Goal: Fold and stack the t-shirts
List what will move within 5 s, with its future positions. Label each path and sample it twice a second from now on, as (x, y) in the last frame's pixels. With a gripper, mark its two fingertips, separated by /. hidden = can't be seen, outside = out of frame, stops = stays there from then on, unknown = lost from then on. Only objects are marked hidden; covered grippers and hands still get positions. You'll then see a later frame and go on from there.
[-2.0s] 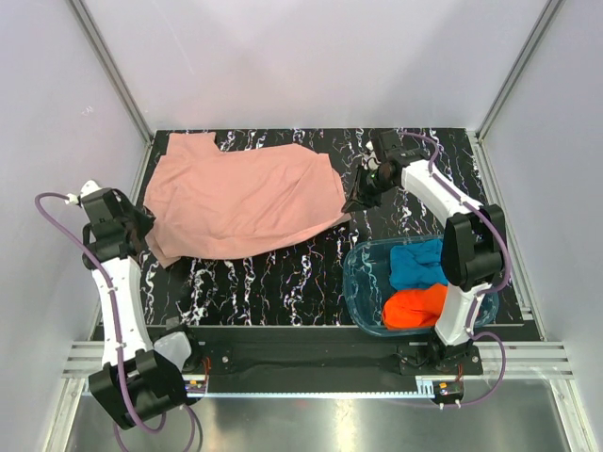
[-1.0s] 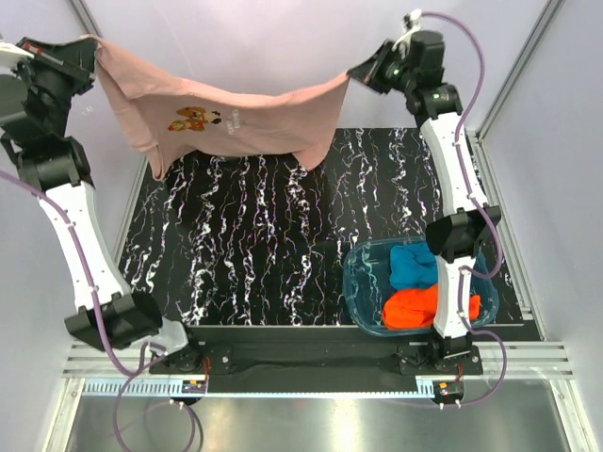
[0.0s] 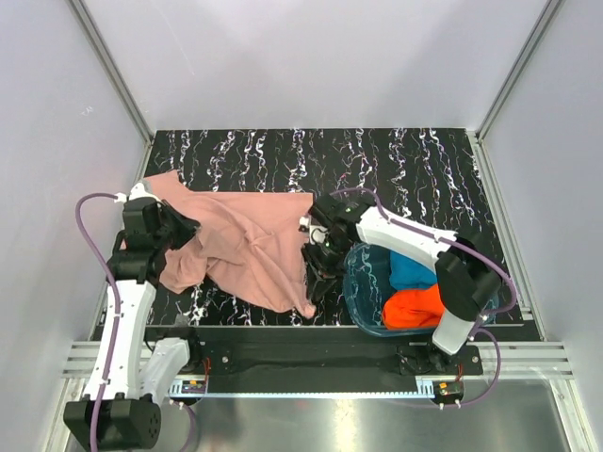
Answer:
pink t-shirt: (231, 243) (224, 243) (246, 247) (265, 250) (271, 251) stops
robot's left gripper: (198, 223)/(198, 223) (257, 256)/(257, 256) (353, 256)/(353, 256) (278, 210)/(304, 207) (186, 246)/(199, 229) (160, 260)/(173, 240) (155, 263)/(168, 244) (156, 262)/(166, 247) (148, 248)/(155, 239) (150, 252)/(158, 242) (149, 242)/(154, 235)
robot's right gripper: (309, 297)/(316, 297) (314, 179)/(329, 184) (334, 191)/(347, 195) (331, 176)/(345, 180) (338, 185)/(347, 187) (337, 190)/(344, 192) (335, 189)/(341, 190) (338, 189)/(338, 189) (345, 184)/(345, 184) stops

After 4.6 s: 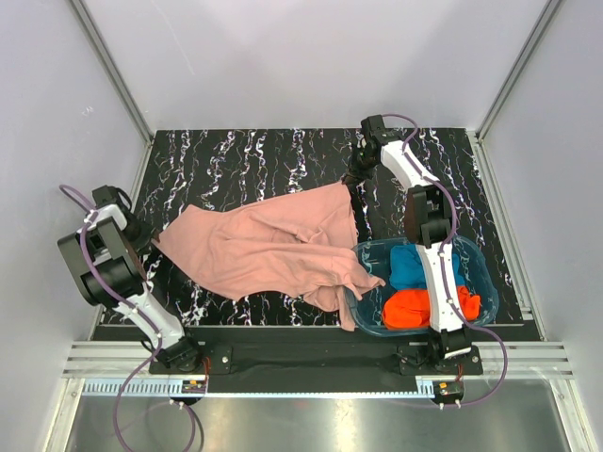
pink t-shirt: (270, 250) (270, 250) (270, 250) (270, 250) (270, 250) (270, 250) (241, 204) (210, 156) (179, 109) (204, 120) (210, 112)
robot's left gripper: (150, 250)/(157, 241) (150, 239)/(152, 236) (146, 249)/(155, 237) (149, 244)/(155, 236) (149, 243)/(158, 233) (153, 241)/(155, 238) (163, 219)/(163, 219) (120, 102)/(120, 102) outside outside outside
robot's right gripper: (344, 183)/(344, 183) (344, 186)/(344, 186) (344, 185)/(344, 185) (344, 185)/(344, 185) (344, 185)/(344, 185) (343, 185)/(343, 185) (343, 170)/(343, 170) (358, 105)/(358, 105) (382, 52)/(382, 52) (392, 16)/(392, 16) (381, 8)/(381, 8)

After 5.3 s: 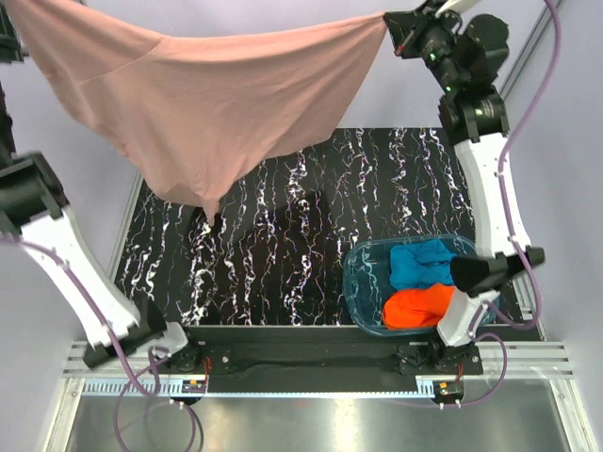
pink t-shirt: (194, 95) (202, 190) (264, 235) (263, 255) (259, 252) (260, 245) (261, 236) (263, 235) (265, 242) (266, 252) (267, 256)
robot's left gripper: outside outside (71, 107)/(71, 107) (135, 191)/(135, 191) (148, 200)/(148, 200) (139, 175)/(139, 175) (134, 154)/(134, 154) (159, 161)/(159, 161) (187, 177)/(187, 177) (197, 219)/(197, 219) (199, 232)/(199, 232)
robot's right gripper: (388, 14)/(388, 14) (453, 15)/(453, 15) (381, 50)/(381, 50) (325, 132)/(325, 132) (318, 124)/(318, 124) (323, 126)/(323, 126) (333, 113)/(333, 113) (334, 125)/(334, 125) (345, 132)/(345, 132) (352, 159)/(352, 159) (357, 164)/(357, 164)

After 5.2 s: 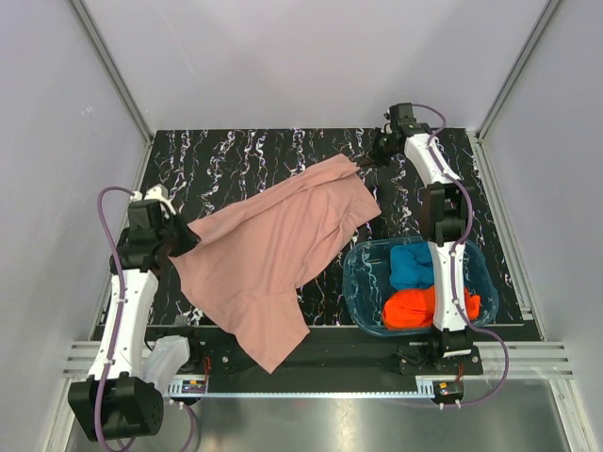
pink t-shirt: (268, 256) (269, 257) (269, 257) (267, 257) (260, 244) (251, 227) (249, 222) stops
robot's left gripper: (198, 238)/(198, 238) (198, 264)/(201, 261) (195, 254)/(202, 247) (193, 237)/(199, 231) (188, 249)/(193, 242) (176, 216)/(181, 209) (174, 208)/(183, 198) (202, 200)/(212, 194) (206, 224)/(215, 221) stops
robot's right gripper: (359, 166)/(359, 166) (365, 174)/(369, 177) (361, 159)/(370, 165) (331, 157)/(335, 159) (333, 165)/(334, 166) (329, 152)/(330, 152) (340, 138)/(349, 147) (355, 151)/(359, 154) (343, 196)/(350, 199) stops

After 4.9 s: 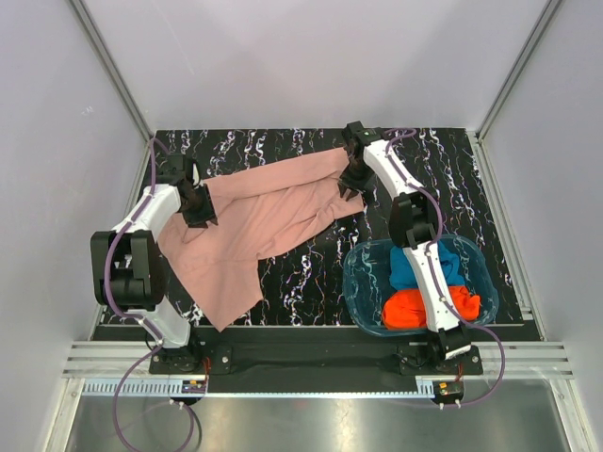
pink t-shirt: (249, 222) (249, 222) (249, 222) (251, 224) (254, 229) (255, 229) (257, 226) stops
robot's left gripper: (208, 226)/(216, 223) (208, 228)/(217, 225) (208, 229)/(217, 226) (208, 230)/(217, 227) (206, 231)/(215, 228) (184, 225)/(193, 221) (172, 230)/(181, 224) (194, 207)/(205, 200) (203, 201)/(211, 197) (216, 198)/(217, 198) (210, 202)/(218, 198)
robot's right gripper: (344, 197)/(348, 200) (346, 199)/(346, 199) (354, 194)/(354, 194) (367, 226)/(367, 226) (371, 234)/(378, 235) (352, 179)/(356, 181) (363, 200)/(363, 200) (362, 183)/(371, 187) (362, 180)/(375, 184) (360, 184)/(374, 188) (360, 186)/(374, 190)

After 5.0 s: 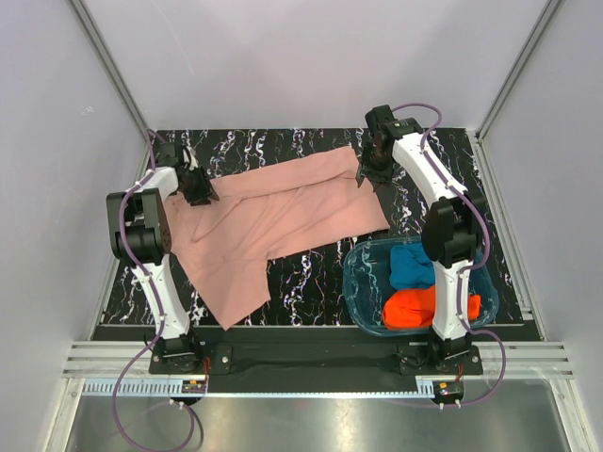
robot's left gripper: (210, 202)/(218, 198) (207, 197)/(216, 193) (212, 198)/(213, 197) (220, 205)/(220, 205) (234, 217)/(234, 217) (236, 212)/(243, 209) (216, 201)/(220, 198) (211, 205)/(215, 202) (206, 221)/(210, 219) (202, 226)/(208, 222) (201, 229)/(212, 223)
robot's right gripper: (360, 186)/(374, 190) (360, 190)/(373, 193) (359, 192)/(372, 196) (358, 194)/(371, 198) (357, 197)/(370, 200) (355, 193)/(367, 197) (359, 169)/(366, 175) (352, 166)/(361, 175) (361, 170)/(361, 170) (360, 166)/(365, 171) (374, 178)/(389, 185)

